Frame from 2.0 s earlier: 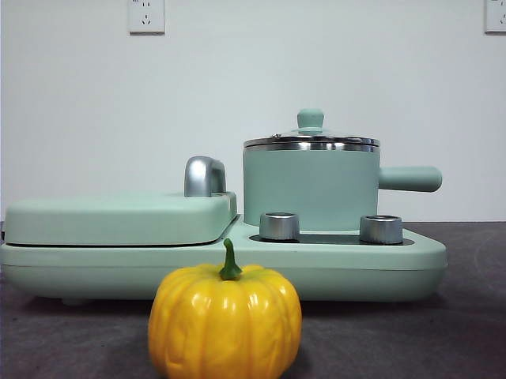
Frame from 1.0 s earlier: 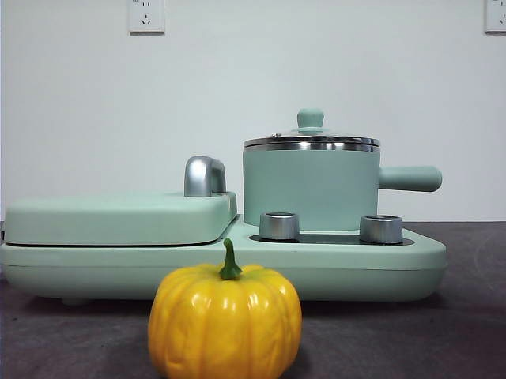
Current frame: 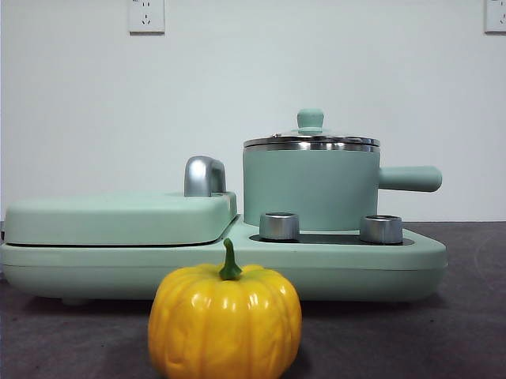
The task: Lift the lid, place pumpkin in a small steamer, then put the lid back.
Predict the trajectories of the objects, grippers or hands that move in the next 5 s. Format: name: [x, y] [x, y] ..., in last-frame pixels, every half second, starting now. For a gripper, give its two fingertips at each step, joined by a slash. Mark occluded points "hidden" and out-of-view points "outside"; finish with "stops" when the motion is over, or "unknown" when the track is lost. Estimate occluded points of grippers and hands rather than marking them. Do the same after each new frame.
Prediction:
left gripper: outside outside [37, 48]/[34, 52] [78, 34]/[61, 42] [149, 40]/[128, 51] [220, 65]/[200, 76] [275, 92]/[253, 101] [318, 103]/[295, 112] [330, 112]/[308, 119] [329, 117]/[310, 123] [327, 119]/[310, 124]
right gripper: outside outside [464, 46]/[468, 50] [452, 45]/[475, 49] [448, 43]/[478, 49] stops

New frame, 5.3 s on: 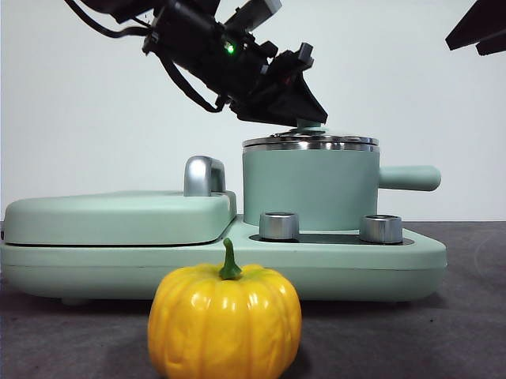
glass lid with green knob: [310, 134] [286, 91] [212, 54] [114, 46] [46, 47] [40, 44] stops
yellow pumpkin: [225, 321] [225, 321] [225, 321] [225, 321] [225, 321] [225, 321] [222, 323] [221, 323] [283, 192] [352, 57] [362, 47]
left gripper: [326, 118]/[309, 124] [302, 68]/[285, 75] [234, 30]/[215, 39] [140, 21]/[122, 31] [75, 23]/[57, 32] [70, 19]/[52, 29] stops
right gripper: [448, 44]/[478, 51] [450, 49]/[480, 56] [440, 53]/[468, 62] [404, 78]/[425, 89] [326, 150]/[343, 153] [242, 235]/[274, 225] [219, 291]/[256, 272] [208, 334]/[251, 307] [261, 160]/[334, 174] [325, 28]/[408, 43] [334, 23]/[408, 33]

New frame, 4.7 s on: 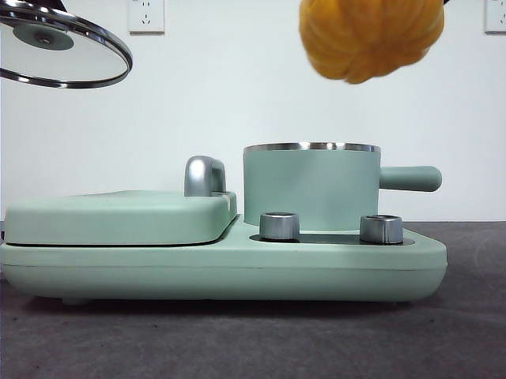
glass lid with green knob: [41, 43] [41, 43] [41, 43] [41, 43] [41, 43] [41, 43] [41, 43] [44, 48] [88, 67] [175, 85] [269, 97]
yellow pumpkin: [372, 23] [357, 59] [315, 111] [303, 147] hidden hidden hidden hidden hidden hidden hidden
left gripper: [70, 19]/[53, 28] [70, 19]/[53, 28] [70, 19]/[53, 28] [70, 19]/[53, 28] [70, 19]/[53, 28] [70, 19]/[53, 28] [70, 19]/[53, 28] [73, 24]/[56, 33] [115, 43]/[97, 52] [197, 59]/[180, 68] [285, 71]/[269, 79]
right gripper: [344, 0]/[427, 8] [329, 35]/[399, 45] [291, 97]/[346, 101] [279, 147]/[331, 149] [276, 184]/[329, 184] [271, 186]/[329, 186] [281, 119]/[336, 122] [356, 77]/[407, 83] outside outside outside

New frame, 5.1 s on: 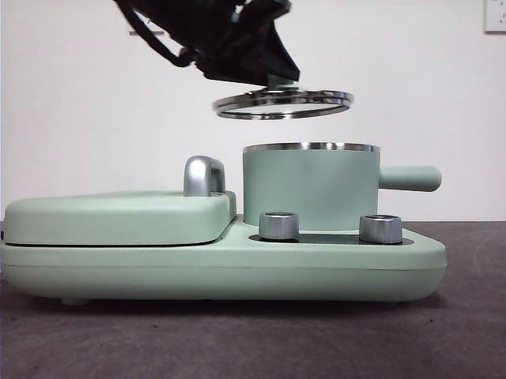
glass lid with green knob: [283, 101] [305, 121] [309, 131] [311, 134] stops
left gripper: [298, 76]/[281, 84] [320, 100]/[303, 105] [325, 112]/[308, 117] [328, 117]/[311, 123] [329, 120]/[308, 125] [285, 99]/[249, 112] [225, 70]/[187, 92] outside outside outside outside

